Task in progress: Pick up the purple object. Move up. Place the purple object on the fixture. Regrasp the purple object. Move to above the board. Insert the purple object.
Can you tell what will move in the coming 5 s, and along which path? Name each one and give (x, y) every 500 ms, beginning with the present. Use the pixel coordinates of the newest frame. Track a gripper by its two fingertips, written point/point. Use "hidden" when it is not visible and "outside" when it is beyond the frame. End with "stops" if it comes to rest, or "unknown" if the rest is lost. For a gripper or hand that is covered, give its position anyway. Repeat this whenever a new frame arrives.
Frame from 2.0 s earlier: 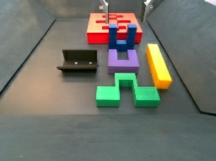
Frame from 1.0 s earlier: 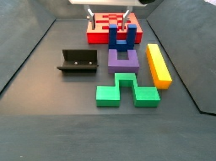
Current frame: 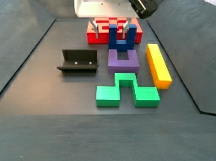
purple U-shaped block: (123, 61) (123, 61) (123, 61) (123, 61) (123, 61) (124, 61) (124, 61) (125, 61) (126, 59) (127, 54) (128, 45)
gripper: (97, 37)/(121, 37) (98, 41)/(121, 41) (98, 46)/(121, 46) (99, 50)/(121, 51) (99, 54)/(121, 54) (100, 55)/(121, 55) (107, 55)/(116, 55) (108, 55)/(118, 55) (110, 54)/(119, 54) (110, 44)/(120, 44) (111, 44)/(121, 44)

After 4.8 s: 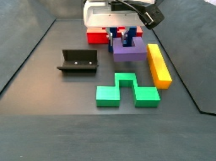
purple U-shaped block: (130, 49) (125, 39) (120, 29) (103, 18) (81, 8) (79, 8) (77, 21) (74, 36) (73, 41) (74, 44) (75, 47)
gripper: (111, 44)/(121, 44) (110, 43)/(121, 43) (104, 30)/(115, 29) (83, 12)/(96, 13) outside outside (67, 9)/(80, 9) (56, 19)/(69, 22) (55, 22)/(68, 25) (57, 30)/(69, 31) (61, 37)/(72, 37)

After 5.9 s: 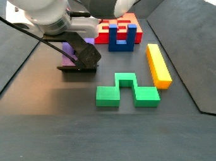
gripper: (62, 41)/(73, 41) (55, 41)/(80, 42) (50, 33)/(76, 35) (47, 23)/(73, 26) (47, 15)/(72, 19) (52, 16)/(75, 17) (52, 19)/(76, 19) (52, 25)/(78, 23) (54, 36)/(79, 34) (58, 39)/(84, 36) (60, 40)/(84, 37)

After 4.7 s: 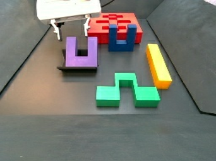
purple U-shaped block: (82, 52) (82, 52) (82, 52) (80, 51) (79, 51) (77, 50) (77, 50) (72, 23) hidden hidden hidden
gripper: (60, 40)/(85, 37) (59, 40)/(83, 38) (57, 44)/(81, 42) (57, 47)/(81, 45) (63, 46)/(74, 45) (61, 44)/(71, 44) (61, 44)/(72, 44) (53, 18)/(66, 18) outside outside outside

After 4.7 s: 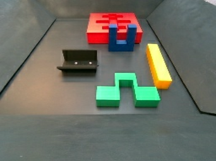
purple U-shaped block: hidden hidden hidden hidden hidden (117, 1) (115, 4) (114, 6) (113, 9) (114, 11) (113, 13)
gripper: outside outside outside outside outside outside outside outside (102, 1)/(110, 2) (102, 7)/(109, 7) (101, 10)/(108, 10)

